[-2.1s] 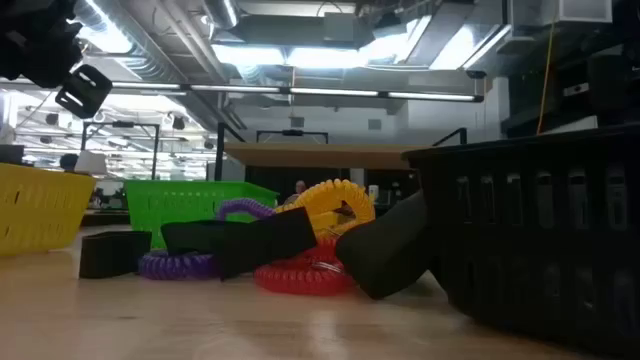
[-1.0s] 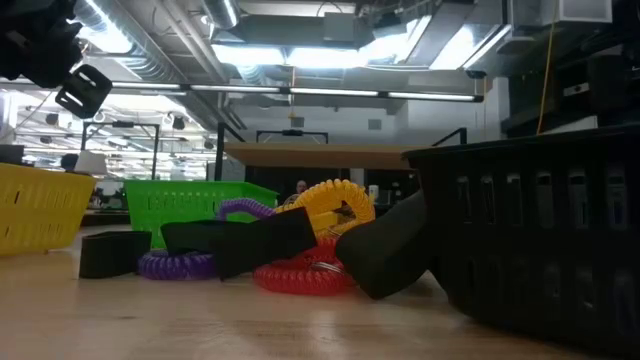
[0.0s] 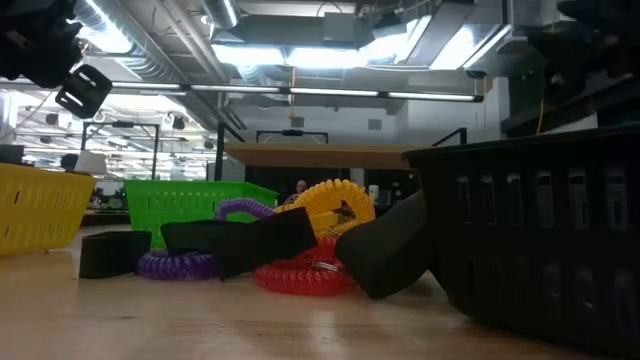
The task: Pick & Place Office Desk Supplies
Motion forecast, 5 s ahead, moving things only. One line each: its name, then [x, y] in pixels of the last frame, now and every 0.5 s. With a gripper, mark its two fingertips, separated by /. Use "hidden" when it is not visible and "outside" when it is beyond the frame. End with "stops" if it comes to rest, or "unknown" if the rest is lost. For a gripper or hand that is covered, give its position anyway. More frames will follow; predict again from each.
left gripper: [76, 14]/[82, 26] [72, 12]/[95, 28] [138, 1]/[146, 14] [140, 4]/[146, 18] [142, 7]/[145, 22] outside outside [186, 48]/[219, 58] [159, 96]/[206, 103] [131, 144]/[193, 148] [96, 188]/[171, 190]
right gripper: [556, 6]/[526, 36] [520, 17]/[500, 50] [512, 38]/[508, 70] [503, 34]/[498, 67] [493, 30]/[487, 64] [440, 0]/[462, 3] outside outside outside outside outside

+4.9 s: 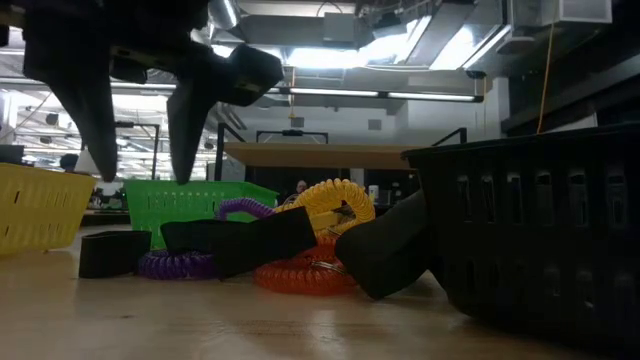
black elastic band: [115, 254] [115, 254] [115, 254] [132, 201] [154, 136] [164, 43] [60, 47] hidden hidden hidden hidden
left gripper: [109, 182]/[182, 184] [44, 211]/[126, 215] [37, 263]/[123, 259] [78, 213]/[140, 209] [131, 139]/[162, 136] [160, 42]/[172, 40] [54, 45]/[64, 43] outside outside [240, 108]/[232, 96] [217, 199]/[218, 184]

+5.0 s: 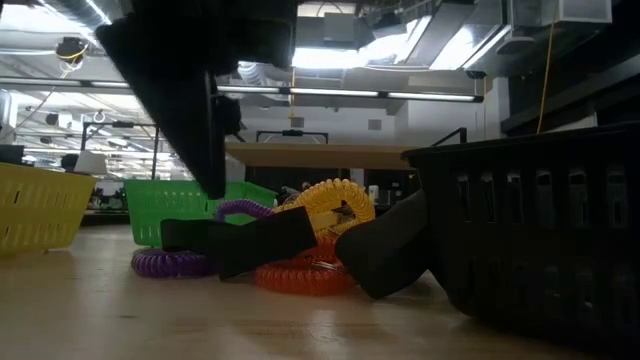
black elastic band: [264, 243] [264, 243] [264, 243] [256, 247] [245, 251] stops
purple coil keychain: [177, 263] [177, 263] [175, 263] [171, 263] [166, 262] stops
yellow coil keychain: [335, 210] [335, 210] [335, 210] [333, 214] [330, 220] stops
left gripper: [217, 199]/[218, 184] [199, 232]/[202, 214] [187, 245]/[189, 235] outside outside outside outside outside outside [98, 54]/[128, 46] [168, 73]/[219, 71]

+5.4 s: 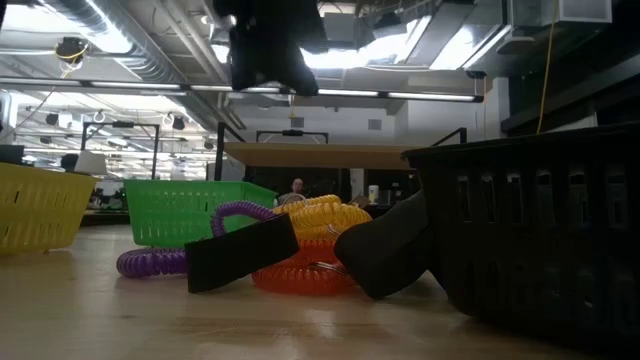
black elastic band: [241, 253] [241, 253] [241, 253] [237, 248] [233, 168] [214, 55] [138, 69] [51, 114] hidden hidden hidden
left gripper: [238, 91]/[310, 95] [245, 145]/[276, 139] [247, 208]/[251, 193] [236, 252]/[238, 237] [229, 172]/[235, 166] [212, 53]/[220, 50] [131, 69]/[140, 66] [40, 120]/[48, 117] [6, 172]/[20, 164] [76, 126]/[97, 116] [217, 78]/[252, 58]

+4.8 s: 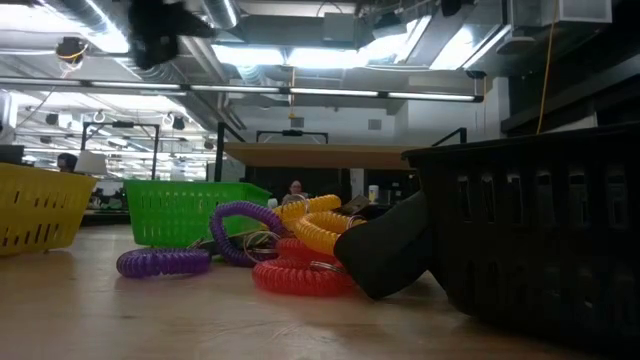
black elastic band: [392, 245] [392, 245] [392, 245] [392, 245] [392, 245] [392, 245] [390, 247] [370, 214] [335, 149] [301, 85] [189, 84]
yellow coil keychain: [335, 233] [335, 233] [335, 233] [335, 233] [335, 233] [335, 233] [329, 234] [325, 230] [326, 221] [328, 212] [328, 210]
yellow coil keychain: [305, 210] [305, 210] [305, 210] [305, 210] [305, 210] [305, 210] [302, 212] [295, 215] [285, 218] [275, 221] [272, 222]
left gripper: [141, 68]/[166, 58] [298, 90]/[336, 61] [395, 123]/[404, 88] [414, 172]/[416, 146] [418, 219]/[420, 195] [418, 232]/[420, 210] [409, 245]/[413, 231] [380, 220]/[386, 212] [340, 155]/[347, 150] [299, 91]/[308, 87] [185, 89]/[195, 85]

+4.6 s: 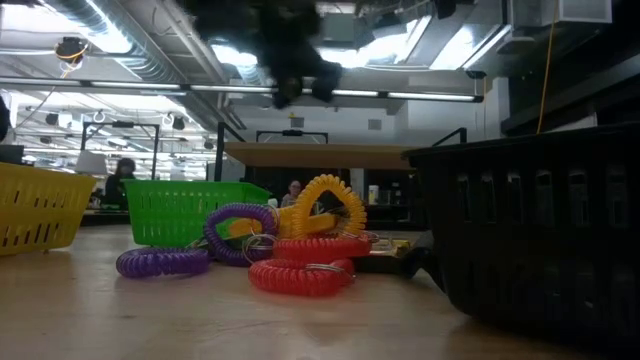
black elastic band: [292, 68] [152, 90] [12, 112] [7, 149] hidden hidden hidden hidden hidden hidden hidden
left gripper: [288, 74]/[298, 70] [148, 95]/[158, 91] [8, 116]/[17, 112] [1, 159]/[21, 152] [20, 123]/[68, 115] [157, 82]/[212, 53] [336, 35]/[347, 64] [463, 65]/[451, 102] [468, 121]/[462, 135] [445, 179]/[451, 166] [442, 208]/[455, 186]

